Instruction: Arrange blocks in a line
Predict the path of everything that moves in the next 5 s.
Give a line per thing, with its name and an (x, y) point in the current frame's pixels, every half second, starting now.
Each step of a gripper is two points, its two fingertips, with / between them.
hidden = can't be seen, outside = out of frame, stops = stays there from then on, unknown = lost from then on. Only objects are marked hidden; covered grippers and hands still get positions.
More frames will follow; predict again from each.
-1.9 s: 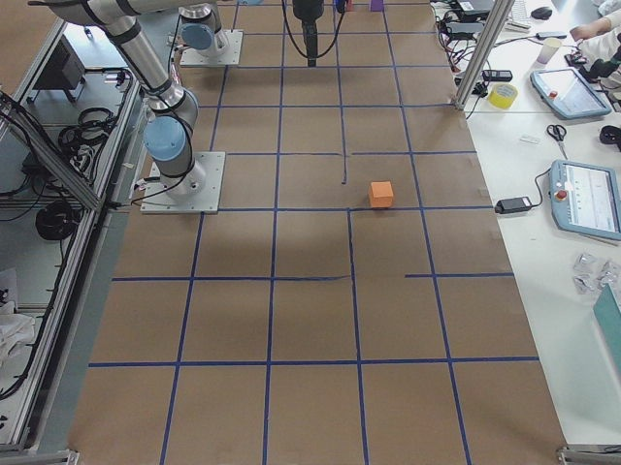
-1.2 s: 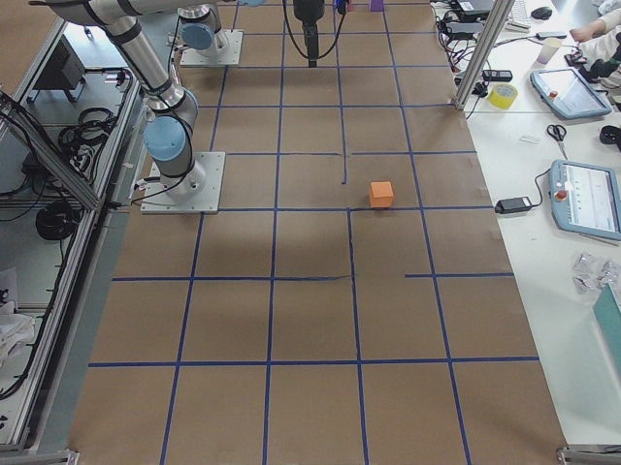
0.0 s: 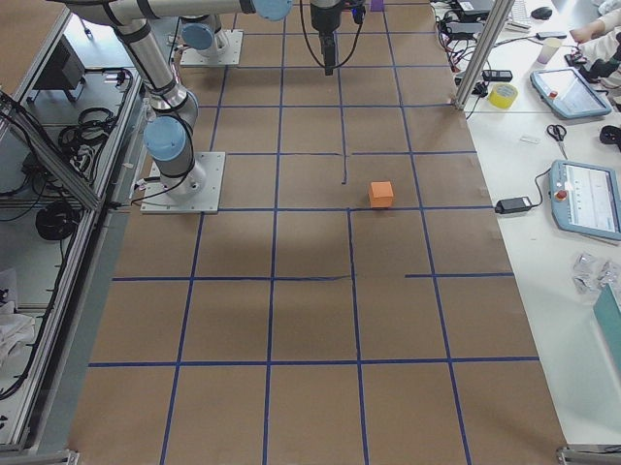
orange cube: (380, 195) (380, 195) (380, 195) (380, 195) (380, 195) (380, 195) (382, 196) (383, 197) (385, 197) (386, 192) (386, 179)
robot's right gripper: (326, 57)/(329, 76) (328, 60)/(331, 79) (353, 92)/(355, 111) (379, 140)/(381, 160) (381, 163)/(384, 184) (380, 176)/(383, 197) (380, 181)/(382, 202) (380, 187)/(382, 206) (387, 195)/(389, 207) (388, 192)/(390, 204) (387, 177)/(388, 189)

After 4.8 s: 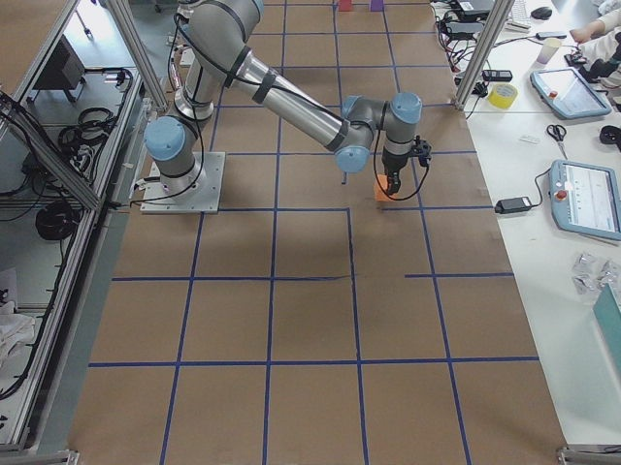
orange cube: (386, 188) (385, 160) (384, 133) (383, 107) (380, 89) (376, 77) (371, 75) (368, 78) (365, 81) stops
robot's right gripper: (387, 183)/(389, 195) (385, 158)/(386, 170) (383, 132)/(383, 144) (384, 104)/(383, 116) (383, 85)/(381, 96) (378, 75)/(375, 86) (372, 71)/(370, 82) (367, 73)/(365, 83) (365, 76)/(363, 87) (366, 73)/(362, 90) (374, 68)/(370, 86)

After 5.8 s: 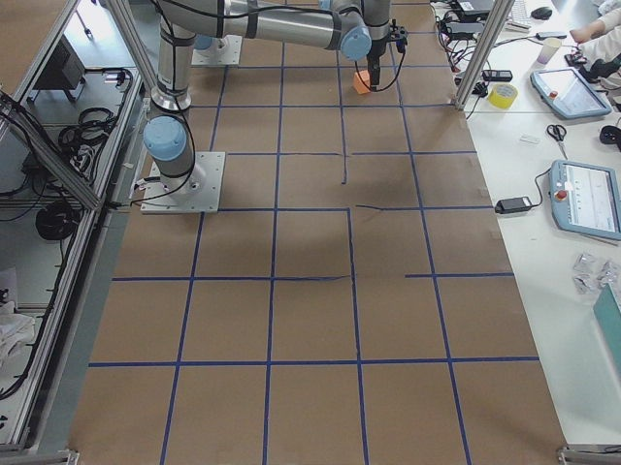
orange cube: (364, 82) (364, 82) (364, 82) (364, 82) (364, 82) (364, 82) (368, 63) (373, 46) hidden hidden hidden
robot's left gripper: outside (360, 9)/(363, 20) (365, 39)/(373, 50) (365, 63)/(375, 74) (361, 73)/(371, 85) (361, 78)/(368, 88) (366, 75)/(370, 81) (373, 41)/(373, 47) (369, 9)/(368, 14) outside outside
robot's right gripper: (370, 74)/(372, 92) (352, 81)/(355, 100) (336, 72)/(338, 91) (336, 73)/(337, 92) (332, 72)/(332, 90) (329, 68)/(329, 87) (328, 63)/(328, 83) stops

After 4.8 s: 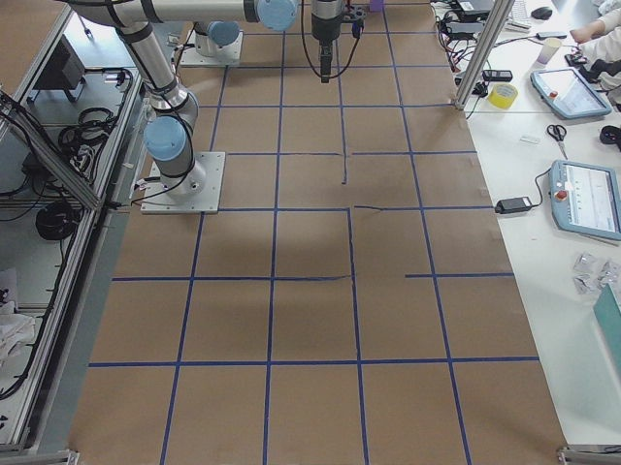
robot's left gripper: outside outside/(363, 0) (362, 0)/(362, 5) (361, 3)/(362, 9) (361, 6)/(361, 11) (360, 7)/(361, 12) (360, 6)/(360, 11) (359, 3)/(360, 12) outside/(363, 2) outside outside

